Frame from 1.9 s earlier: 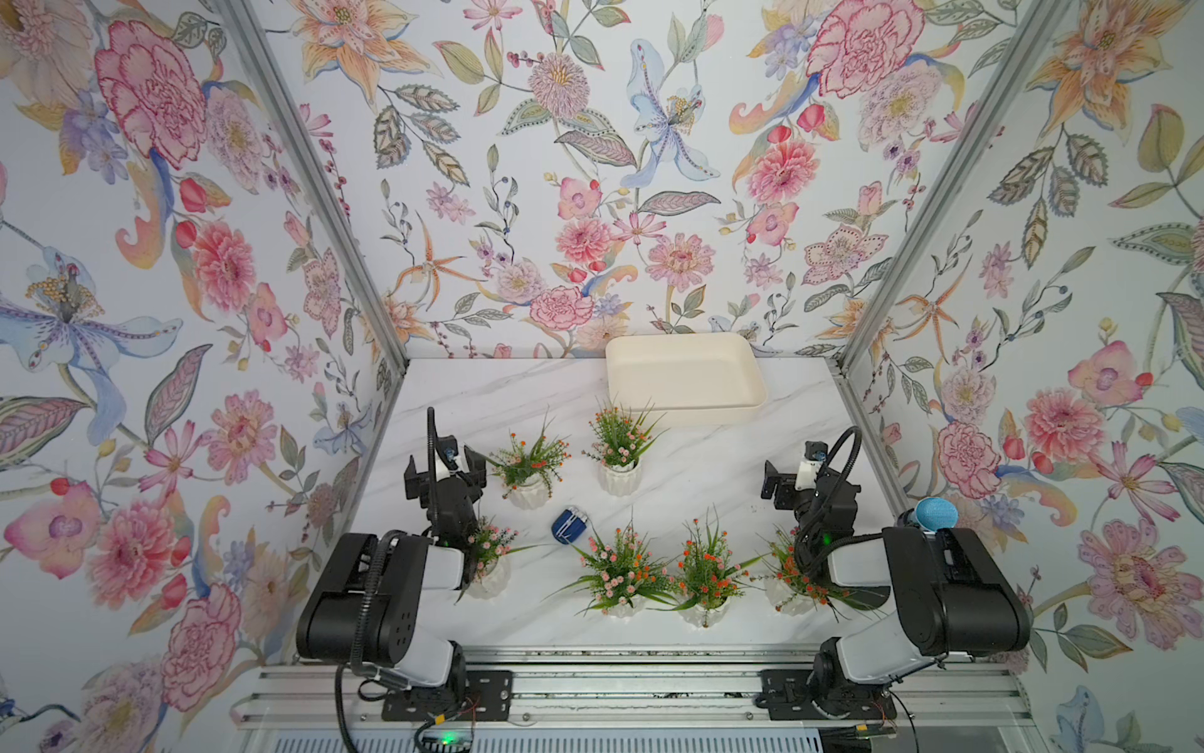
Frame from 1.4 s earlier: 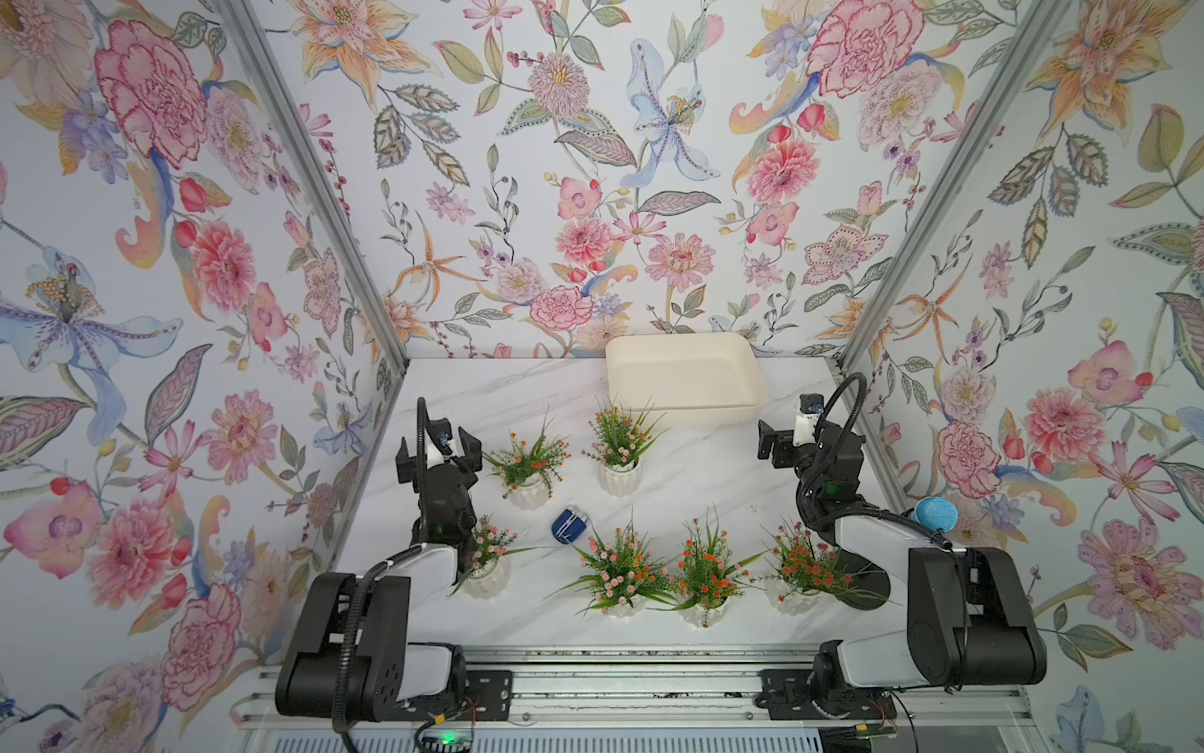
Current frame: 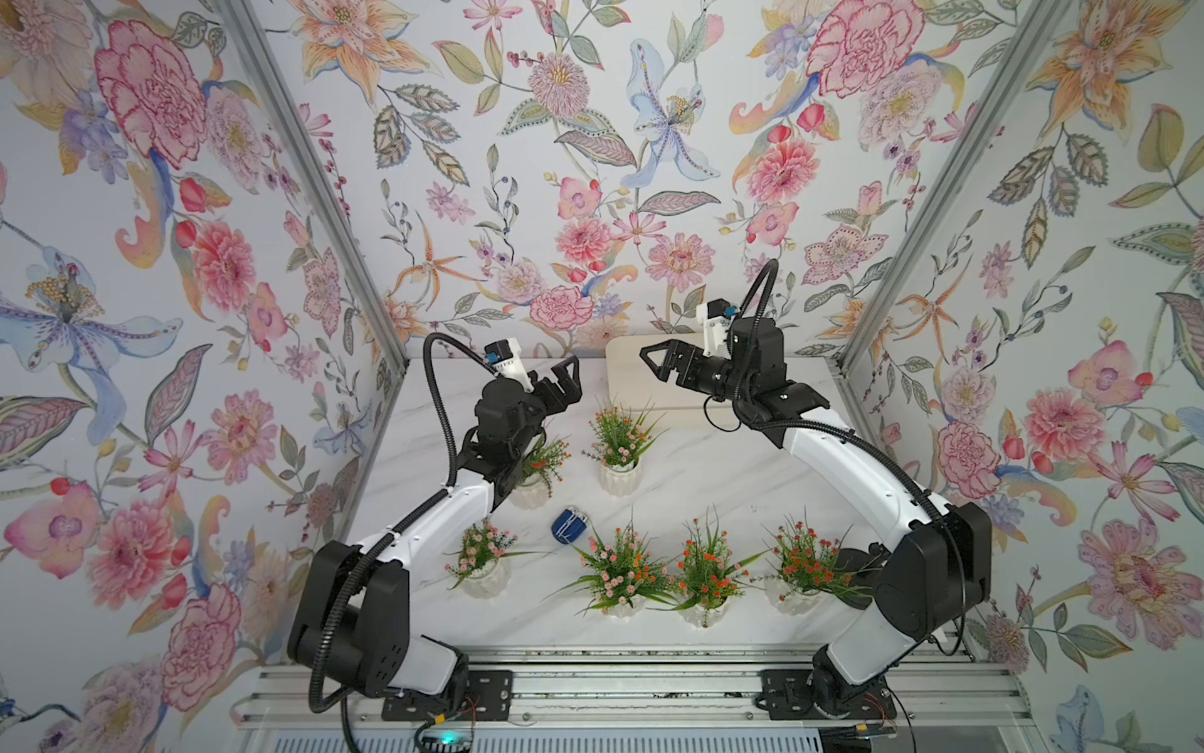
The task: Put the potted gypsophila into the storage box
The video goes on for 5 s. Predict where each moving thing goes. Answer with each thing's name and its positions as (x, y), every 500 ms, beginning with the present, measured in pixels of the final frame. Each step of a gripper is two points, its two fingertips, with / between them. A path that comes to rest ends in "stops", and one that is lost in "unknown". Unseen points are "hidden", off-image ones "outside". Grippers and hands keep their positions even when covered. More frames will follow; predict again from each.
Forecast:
potted gypsophila with pale pink flowers: (619, 452) (619, 452) (619, 452) (618, 452) (615, 452) (615, 447) (628, 419) (668, 369) (711, 349) (724, 356) (727, 351)
robot's left gripper: (546, 376)/(578, 359) (502, 368)/(550, 357) (479, 386)/(527, 374) (472, 399)/(519, 387) (471, 399)/(518, 387) (471, 400)/(518, 386) (496, 387)/(541, 370) (542, 377)/(586, 361) (593, 362)/(636, 350) stops
robot's right gripper: (641, 352)/(673, 363) (655, 438)/(699, 445) (643, 461)/(679, 466) (630, 453)/(656, 455) (624, 457)/(639, 457) (628, 455)/(631, 455) (642, 431)/(645, 431) (680, 362)/(682, 363) (728, 365)/(731, 365) (739, 360)/(742, 361) (738, 346)/(753, 350)

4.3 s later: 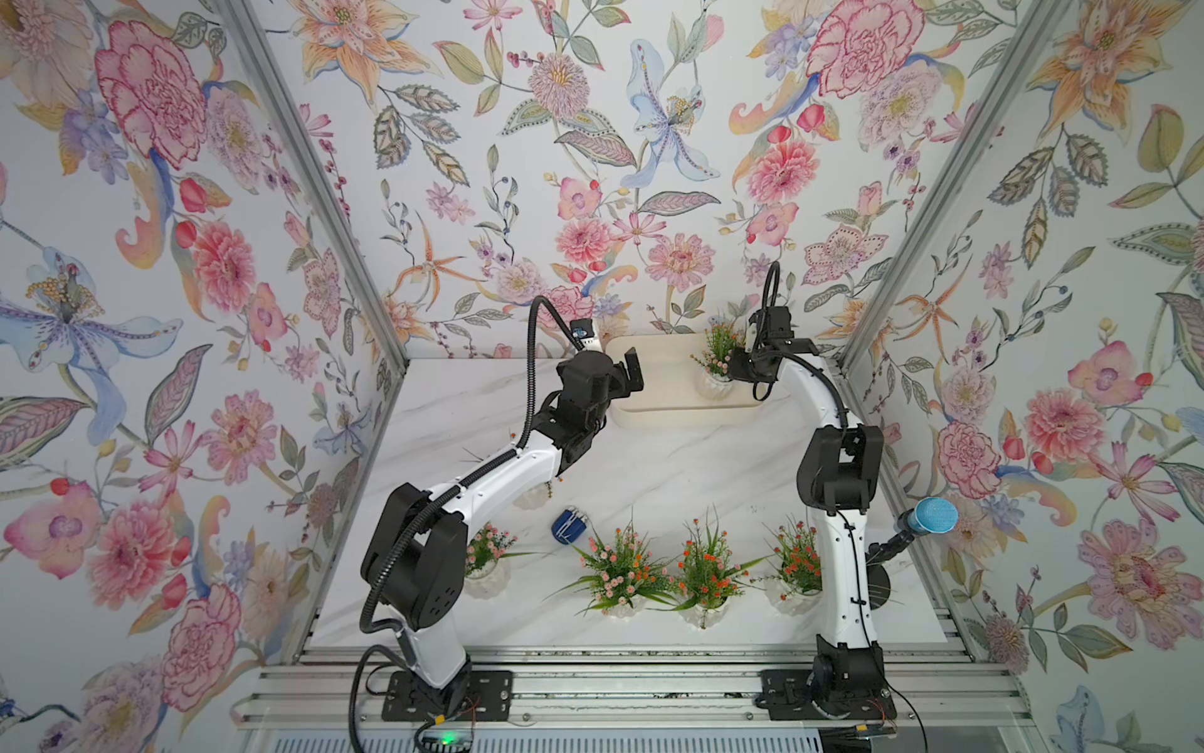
robot's left gripper: (594, 361)/(638, 349) (593, 357)/(637, 345) (593, 364)/(637, 352) (606, 354)/(649, 341) (619, 375)/(662, 359) (628, 385)/(671, 374) (493, 375)/(536, 351) (413, 464)/(450, 430) (435, 486)/(471, 456) stops
robot's right gripper: (734, 368)/(736, 368) (740, 357)/(748, 359) (742, 344)/(762, 349) (713, 339)/(738, 344) (682, 383)/(721, 394) (706, 385)/(747, 401) (636, 415)/(680, 423) (579, 456)/(615, 458) (546, 462)/(580, 462) (540, 465)/(566, 464) (537, 467)/(555, 465)

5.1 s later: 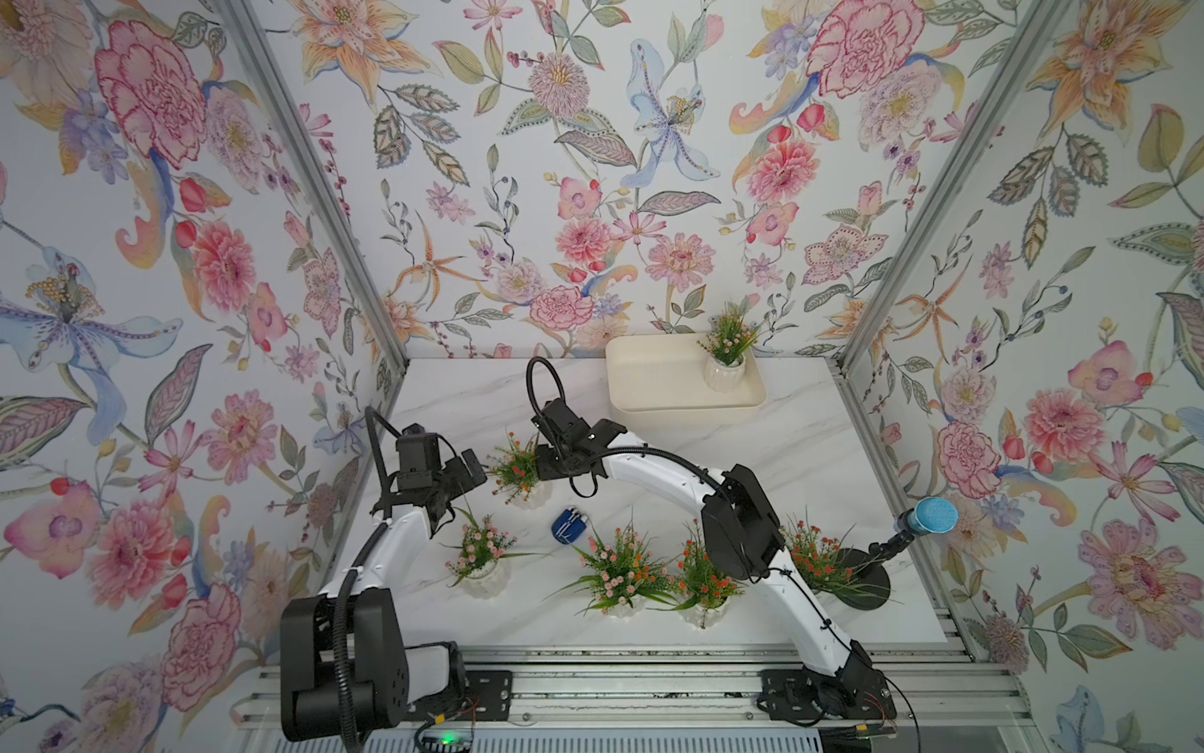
potted gypsophila with orange flowers: (523, 471) (523, 471) (523, 473) (537, 448) (581, 395) (650, 347) (669, 363) (674, 358) (668, 353) stops
robot's left gripper: (442, 487)/(478, 460) (441, 487)/(479, 461) (446, 485)/(484, 460) (452, 441)/(487, 418) (494, 386)/(528, 367) (551, 360)/(585, 345) (568, 356)/(602, 340) (571, 354)/(606, 336) (574, 361)/(608, 342) (536, 367)/(576, 347) (437, 442)/(474, 409)
robot's right gripper: (536, 466)/(554, 464) (538, 466)/(545, 465) (539, 465)/(542, 465) (551, 445)/(555, 444) (593, 378)/(596, 377) (668, 336)/(671, 337) (687, 364)/(689, 364) (694, 355)/(696, 356) (686, 342)/(706, 349) (667, 308)/(696, 314) (605, 354)/(635, 351)

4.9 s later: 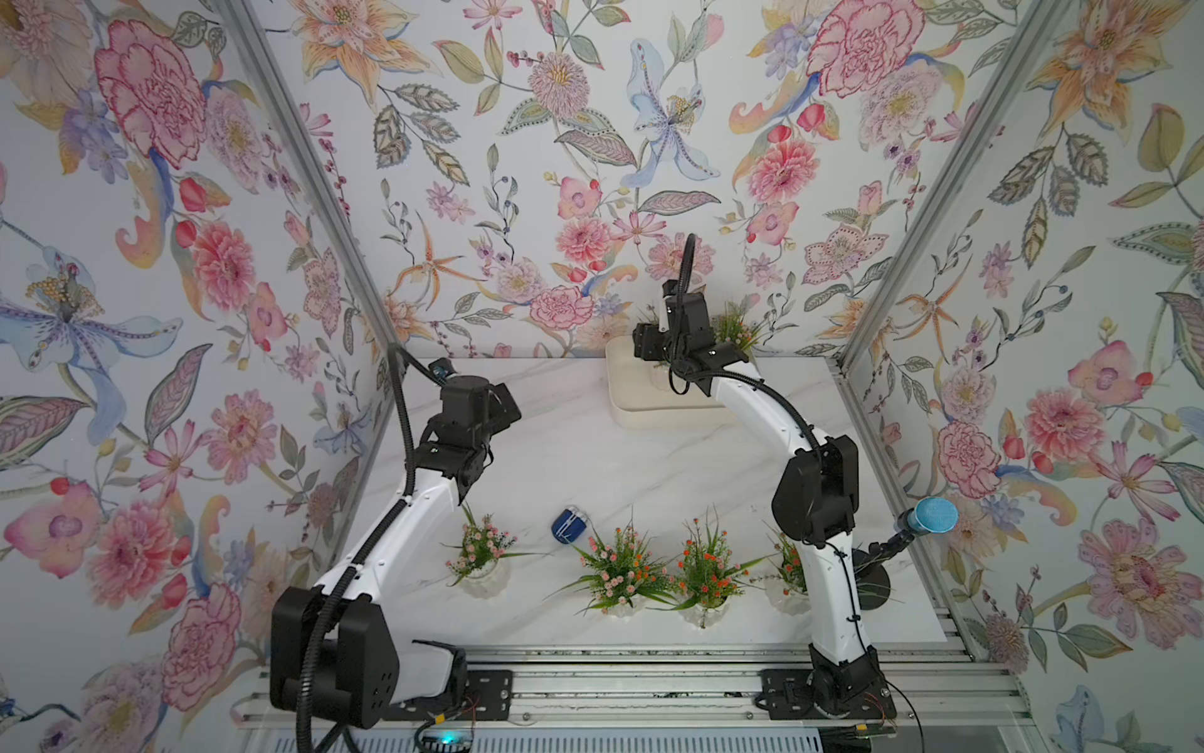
potted gypsophila with pink flowers: (484, 559) (484, 559) (484, 559) (484, 559) (484, 559) (482, 561) (482, 561) (483, 559) (510, 494) (565, 407) (628, 357)
robot's left gripper: (466, 417)/(506, 389) (409, 497)/(444, 458) (418, 536)/(445, 494) (426, 531)/(451, 490) (427, 538)/(452, 497) (424, 543)/(449, 502) (424, 544)/(450, 502) (421, 542)/(449, 502) (420, 517)/(447, 478) (479, 401)/(507, 376) (538, 352)/(569, 332)
robot's right gripper: (633, 332)/(664, 332) (542, 427)/(571, 413) (512, 494)/(534, 478) (497, 540)/(516, 522) (495, 543)/(510, 529) (491, 551)/(505, 536) (491, 547)/(495, 542) (491, 544)/(494, 542) (512, 481)/(515, 479) (572, 398)/(574, 397) (642, 354)/(644, 353)

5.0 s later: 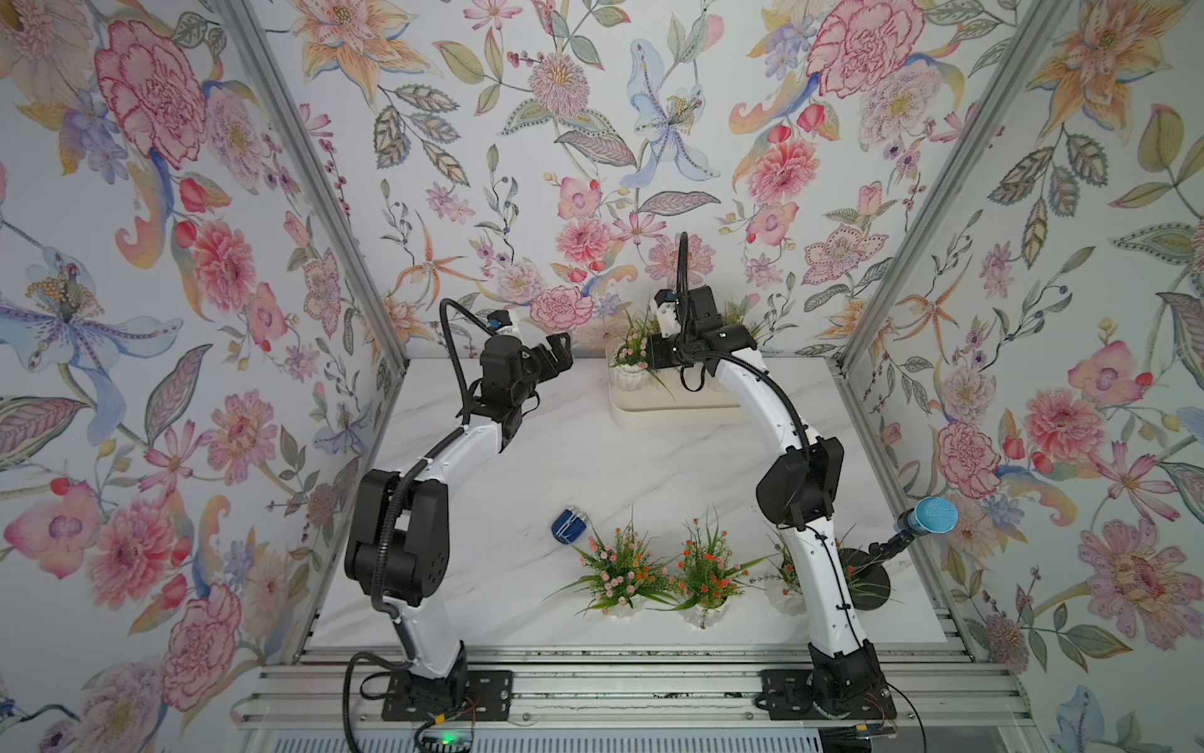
robot's left gripper: (539, 353)/(570, 333) (547, 339)/(576, 318) (548, 344)/(579, 322) (544, 336)/(576, 314) (539, 362)/(572, 341) (512, 417)/(553, 401) (505, 490)/(547, 479) (510, 531)/(549, 519) (554, 574)/(591, 564) (575, 582)/(615, 576) (588, 591)/(627, 587)
robot's right gripper: (644, 351)/(647, 351) (645, 354)/(648, 354) (643, 352)/(645, 352) (638, 346)/(655, 348) (628, 323)/(653, 322) (573, 346)/(618, 332) (545, 421)/(596, 399) (625, 425)/(684, 413) (668, 471)/(723, 458) (668, 498)/(721, 482) (677, 503)/(729, 488)

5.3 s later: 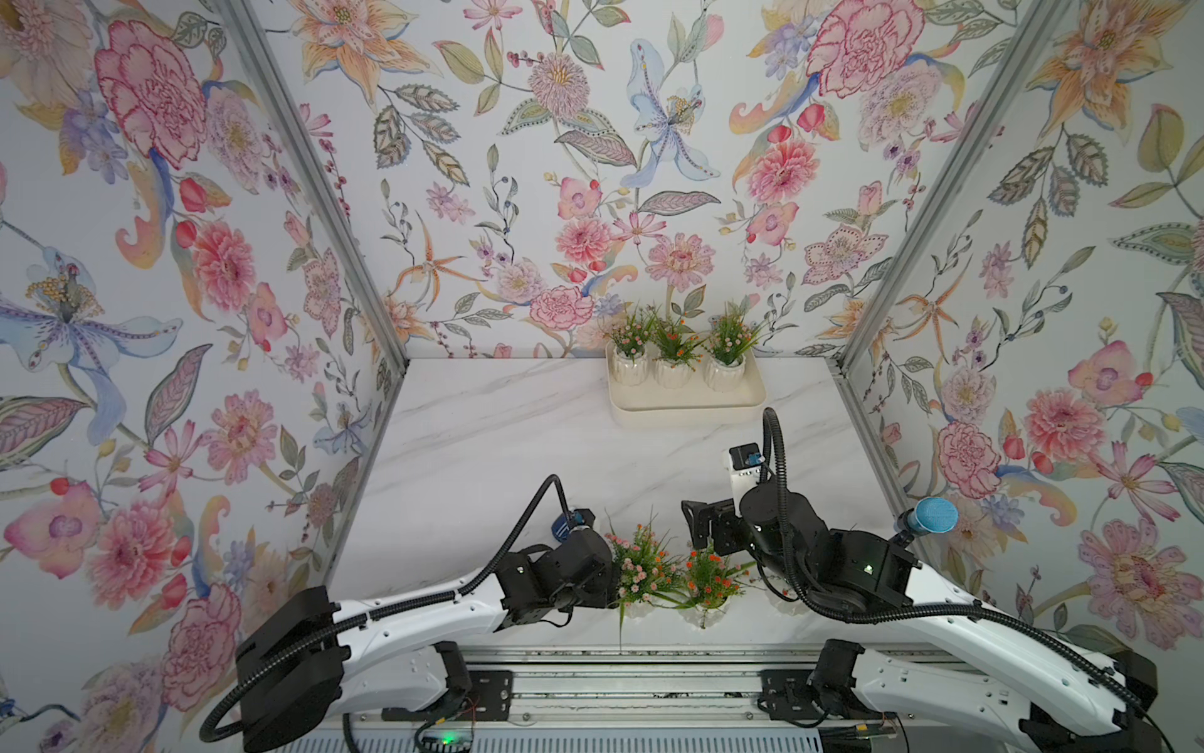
potted gypsophila with pink and orange flowers: (638, 574) (636, 571) (632, 567) (624, 558) (626, 507) (637, 420) (643, 365) (641, 376) stops
robot's left gripper: (594, 588)/(627, 584) (603, 574)/(623, 572) (612, 570)/(617, 569) (596, 565)/(600, 564) (585, 517)/(589, 516) (613, 396)/(617, 395) (623, 366)/(627, 364) (623, 383)/(626, 382) (621, 372)/(630, 368) (596, 391)/(616, 383) (599, 450)/(627, 445)
robot's right gripper: (684, 504)/(736, 491) (680, 509)/(732, 496) (674, 510)/(725, 496) (673, 510)/(726, 495) (713, 458)/(768, 453) (717, 391)/(767, 394) (703, 368)/(750, 372) (709, 364)/(755, 369) (710, 368)/(756, 374) (723, 385)/(771, 391) (721, 431)/(771, 433)

